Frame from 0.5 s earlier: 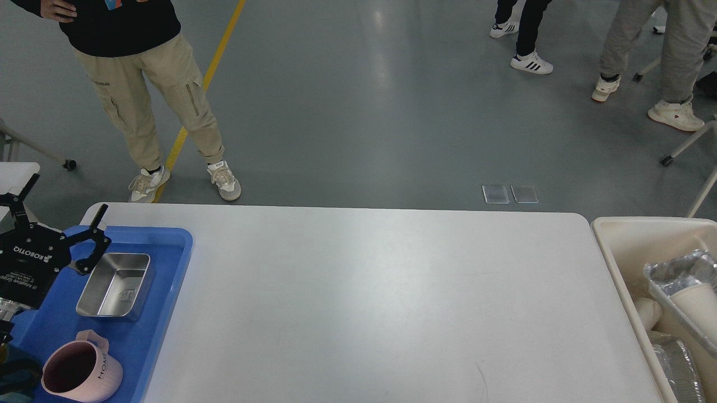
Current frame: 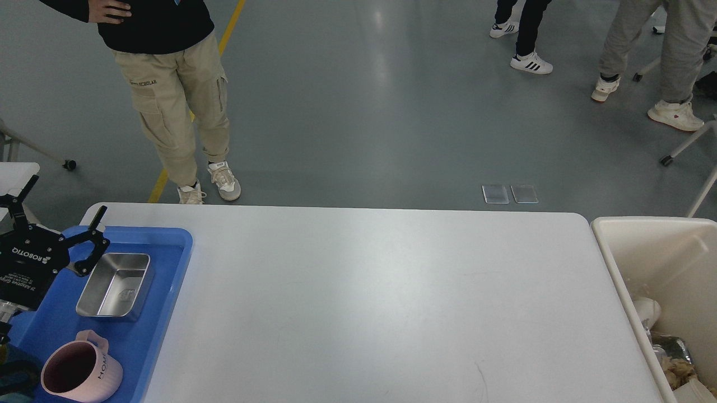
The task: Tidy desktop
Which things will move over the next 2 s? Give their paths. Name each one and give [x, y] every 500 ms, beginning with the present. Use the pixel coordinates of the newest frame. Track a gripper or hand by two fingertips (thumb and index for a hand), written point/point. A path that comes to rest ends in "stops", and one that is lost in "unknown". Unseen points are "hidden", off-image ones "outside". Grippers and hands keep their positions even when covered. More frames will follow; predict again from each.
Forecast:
hand on the left: [105, 1]/[130, 7] [130, 13]/[158, 18] [183, 22]/[209, 28] [236, 22]/[261, 29] [237, 35]/[243, 66]
hand on the right: outside [230, 0]/[211, 1] [285, 0]/[267, 4] [340, 8]/[323, 12] [351, 12]/[335, 17]
robot's left gripper: [46, 176]/[106, 204] [40, 179]/[101, 208] [32, 183]/[93, 212] [24, 182]/[85, 211] [16, 177]/[77, 204]
robot's right gripper: outside [675, 219]/[676, 259] [587, 125]/[554, 163] [542, 101]/[497, 132] [480, 157]/[444, 188]

